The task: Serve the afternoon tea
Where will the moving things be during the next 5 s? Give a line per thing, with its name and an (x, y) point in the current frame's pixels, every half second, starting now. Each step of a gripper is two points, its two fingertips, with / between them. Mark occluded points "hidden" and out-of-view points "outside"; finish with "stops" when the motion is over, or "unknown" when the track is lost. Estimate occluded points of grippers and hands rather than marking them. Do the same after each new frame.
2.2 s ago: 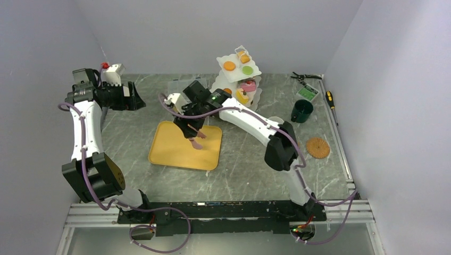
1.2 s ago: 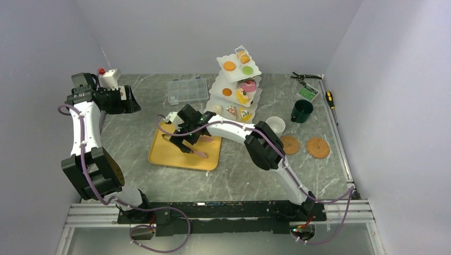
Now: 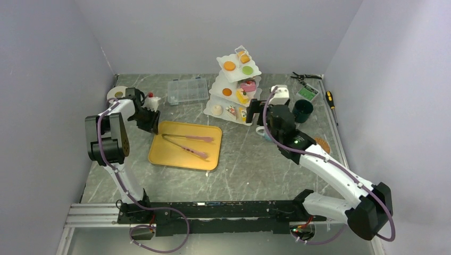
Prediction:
pink-tipped tongs: (189, 143) (179, 140) (169, 137) (171, 139) stops
yellow tray: (185, 146) (173, 142) (162, 139) stops
round woven coaster: hidden hidden (288, 145) (288, 145) (288, 145) (288, 145) (288, 145) (277, 150) (256, 153) (235, 153) (235, 153)
robot's left gripper: (153, 132)/(158, 134) (150, 128)/(151, 129) (135, 124)/(142, 125) (130, 106)/(147, 108) (134, 113)/(150, 116) (137, 117)/(153, 120) stops
robot's right gripper: (248, 107)/(269, 107) (265, 111)/(286, 115) (278, 121)/(297, 130) (283, 134)/(299, 145) (286, 141)/(300, 153) (291, 147)/(300, 156) (293, 138)/(294, 139) (287, 142)/(287, 143) (263, 153)/(263, 153) (235, 146)/(237, 147) (292, 121)/(293, 123)

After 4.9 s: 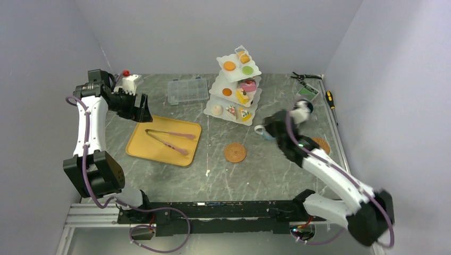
round woven coaster: (318, 148) hidden (318, 148) (313, 146) (303, 142) (290, 150) (277, 158) stops
robot's left gripper: (138, 115)/(153, 120) (139, 115)/(153, 119) (140, 115)/(154, 119) (139, 115)/(154, 119) (139, 115)/(153, 120) (139, 115)/(153, 120) (140, 118)/(154, 123) (141, 120)/(155, 124) (143, 125)/(156, 129) (144, 123)/(157, 127) (143, 120)/(156, 124)
robot's right gripper: (266, 119)/(268, 121) (316, 147)/(316, 147) (316, 147)/(316, 147) (312, 143)/(312, 143) (295, 138)/(295, 138) (267, 148)/(267, 148) (268, 152)/(270, 154) (279, 124)/(285, 131) (286, 126)/(297, 136) (275, 126)/(287, 135) (280, 127)/(288, 133)

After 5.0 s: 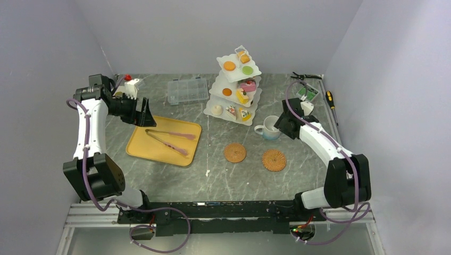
white and blue mug: (271, 127) (269, 128) (255, 125) (231, 144) (208, 164) (208, 164) (208, 163) (208, 163) (208, 163) (214, 153) (221, 143)
robot's left gripper: (143, 120)/(156, 124) (146, 122)/(158, 127) (152, 123)/(163, 130) (151, 127)/(161, 133) (147, 132)/(157, 136) (147, 132)/(158, 136) (139, 129)/(152, 133) (127, 128)/(143, 130) stops
robot's right gripper: (280, 127)/(288, 133) (281, 130)/(281, 130) (266, 123)/(266, 123) (218, 139)/(218, 138) (208, 154)/(208, 152) (206, 153)/(211, 137) (218, 153)/(235, 139) (221, 160)/(239, 149) (211, 176)/(223, 163) (216, 168)/(217, 166) (228, 147)/(231, 145)

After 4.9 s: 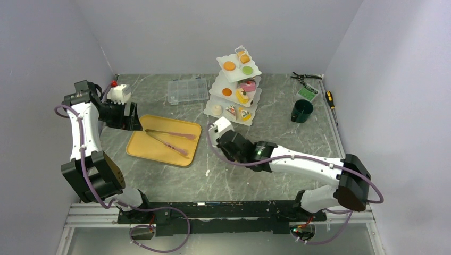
round woven coaster: hidden hidden (274, 160) (274, 160) (274, 160) (274, 160) (274, 159) (268, 151) (265, 146) stops
white and blue mug: (219, 143) (231, 142) (234, 144) stops
robot's right gripper: (225, 149)/(228, 147) (241, 154)/(244, 153) (242, 154)/(244, 153) (232, 155)/(245, 149) (232, 137)/(250, 131) (268, 141)/(285, 144) (270, 159)/(281, 163) (264, 149)/(274, 152) (270, 118)/(284, 123) (286, 115)/(299, 120) (288, 114)/(299, 118)

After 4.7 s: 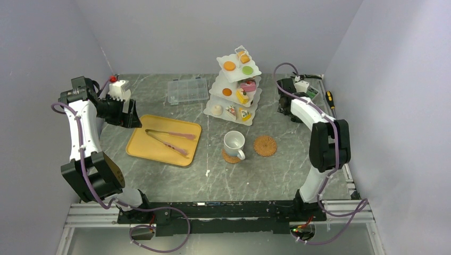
dark green mug: (302, 111) (302, 111) (302, 111) (302, 112) (290, 110) (281, 109) hidden hidden hidden hidden (201, 175)
robot's left gripper: (126, 121)/(142, 125) (126, 121)/(142, 125) (127, 121)/(142, 125) (127, 121)/(142, 126) (127, 121)/(141, 126) (127, 123)/(142, 128) (126, 125)/(140, 129) (128, 131)/(140, 133) (132, 135)/(143, 138) (142, 137)/(153, 142) (181, 145)/(189, 156)
robot's right gripper: (288, 112)/(301, 117) (288, 110)/(300, 114) (296, 95)/(307, 99) (295, 105)/(298, 106) (298, 109)/(298, 109) (254, 114)/(254, 114) (199, 167)/(199, 166) (194, 180)/(194, 179) (197, 184)/(197, 184) (187, 186)/(191, 168) (212, 174)/(225, 155)

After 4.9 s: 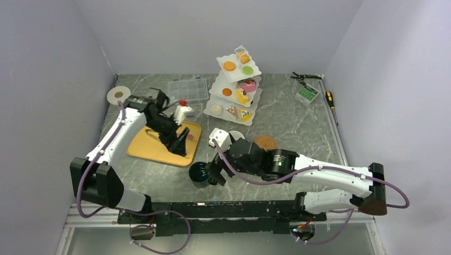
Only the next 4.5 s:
dark green mug: (201, 175) (200, 174) (200, 173) (196, 166) (193, 157) (193, 151) (198, 139) (221, 128) (256, 124) (267, 133)
robot's left gripper: (178, 144)/(186, 155) (192, 157)/(198, 167) (194, 166)/(195, 167) (195, 148)/(195, 149) (190, 148)/(191, 149) (188, 144)/(189, 145) (188, 123)/(198, 138) (167, 87)/(184, 104) (147, 95)/(166, 104) (136, 112)/(153, 114)
robot's right gripper: (209, 172)/(222, 153) (225, 176)/(241, 161) (223, 176)/(239, 163) (209, 174)/(222, 161) (204, 168)/(211, 159) (204, 164)/(206, 161) (203, 155)/(205, 152) (229, 144)/(231, 142) (263, 138)/(266, 138) (268, 151)/(271, 151)

